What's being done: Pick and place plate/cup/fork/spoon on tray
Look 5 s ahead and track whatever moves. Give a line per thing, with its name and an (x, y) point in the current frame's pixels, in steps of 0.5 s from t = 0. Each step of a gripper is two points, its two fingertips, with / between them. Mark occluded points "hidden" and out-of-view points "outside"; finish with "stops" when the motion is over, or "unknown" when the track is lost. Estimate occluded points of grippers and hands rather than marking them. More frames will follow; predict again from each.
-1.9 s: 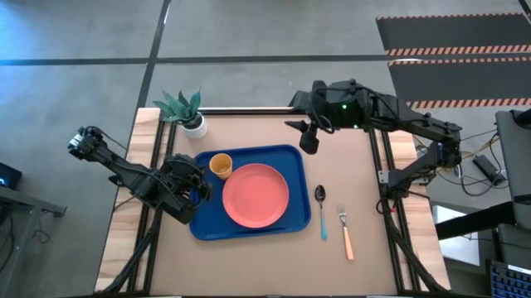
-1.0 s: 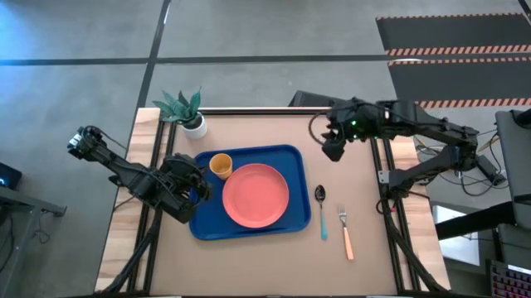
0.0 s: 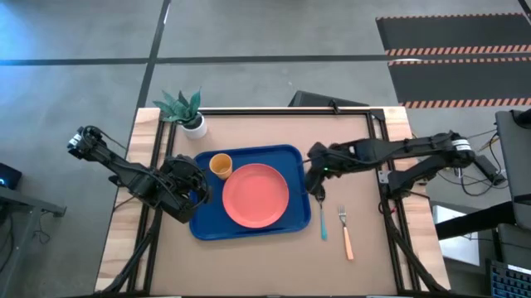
robot's right gripper: (305, 172)/(309, 167) (292, 161)/(292, 161) (298, 153)/(298, 153) (290, 164)/(290, 164) (286, 170)/(286, 170) (277, 172)/(277, 172) (282, 170)/(282, 170) (284, 172)/(284, 172) (280, 181)/(280, 181) (280, 173)/(280, 173) (282, 176)/(282, 176)

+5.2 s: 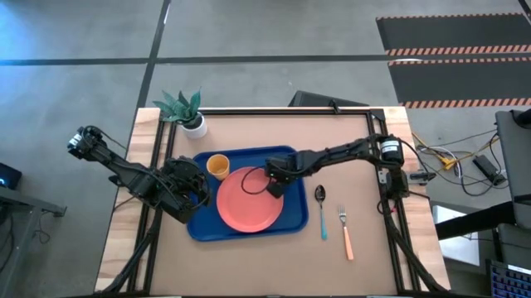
robot's left gripper: (209, 175)/(209, 175) (209, 175)/(209, 175) (209, 175)/(209, 175) (209, 175)/(209, 175) (209, 175)/(209, 175) (209, 175)/(209, 175) (209, 169)/(209, 169) (218, 153)/(223, 158) (216, 148)/(221, 152) (224, 155)/(228, 160) (232, 153)/(236, 158)
robot's right gripper: (279, 178)/(279, 178) (274, 181)/(274, 181) (284, 174)/(284, 174) (288, 173)/(288, 173) (292, 174)/(292, 174) (274, 153)/(274, 153) (276, 149)/(276, 148) (300, 139)/(300, 139) (309, 142)/(309, 141) stops

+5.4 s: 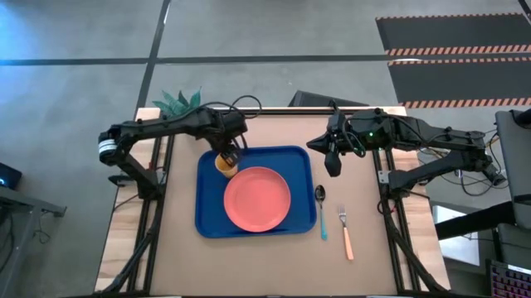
orange cup: (227, 166) (227, 166) (227, 166) (223, 167) (218, 168) (214, 168) stops
robot's left gripper: (227, 146)/(231, 152) (223, 148)/(227, 154) (220, 154)/(224, 160) (221, 157)/(223, 160) (211, 160)/(211, 160) (210, 161)/(210, 161) (209, 159)/(209, 159) (208, 164)/(208, 164) (210, 161)/(210, 161) (209, 160)/(211, 161) (211, 150)/(215, 155)

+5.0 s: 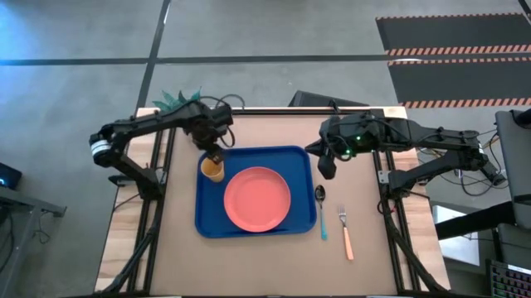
robot's left gripper: (211, 150)/(215, 155) (217, 121)/(222, 127) (207, 132)/(210, 138) (214, 144)/(215, 150) (205, 142)/(205, 148) (205, 140)/(206, 146) (203, 138)/(204, 145) (199, 138)/(199, 145) stops
robot's right gripper: (306, 148)/(306, 148) (327, 175)/(328, 174) (325, 211)/(330, 206) (320, 219)/(326, 216) (321, 219)/(328, 216) (304, 194)/(307, 193) (293, 189)/(293, 189) (281, 190)/(282, 190) (292, 196)/(292, 196) (315, 218)/(321, 215) (315, 218)/(322, 215)

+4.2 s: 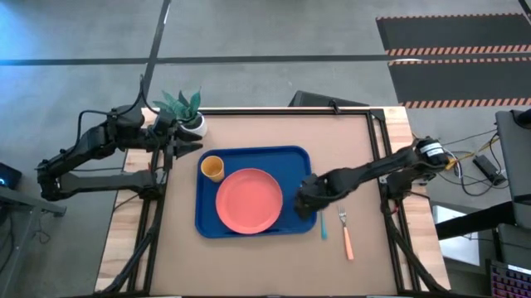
spoon with teal handle: (322, 210) (323, 210) (324, 210) (325, 209) (325, 209) (324, 209) (323, 196) (305, 190) (294, 192) (291, 192) (287, 195)
robot's right gripper: (311, 207)/(312, 206) (315, 218)/(322, 215) (316, 218)/(323, 215) (317, 216)/(324, 214) (320, 215)/(323, 215) (321, 215)/(322, 215) (325, 200)/(325, 200) (299, 191)/(299, 191) (289, 194)/(289, 194) (285, 195)/(285, 195) (283, 199)/(283, 199)

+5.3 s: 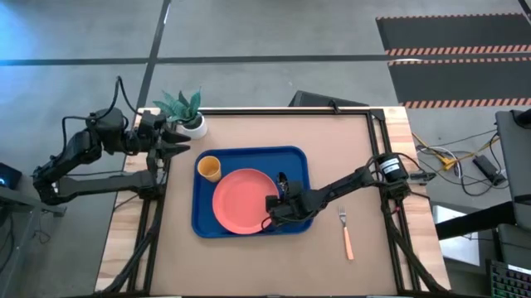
fork with peach handle: (346, 233) (346, 233) (346, 233) (346, 233) (346, 233) (346, 233) (346, 233) (344, 234) (340, 235) (335, 230) (308, 203)
robot's right gripper: (283, 199)/(283, 199) (282, 199)/(284, 199) (288, 190)/(292, 189) (321, 180)/(325, 178) (338, 200)/(343, 198) (338, 229)/(348, 226) (340, 242)/(350, 239) (338, 243)/(347, 240) (340, 243)/(344, 242) (334, 236)/(335, 235) (302, 202)/(304, 202)

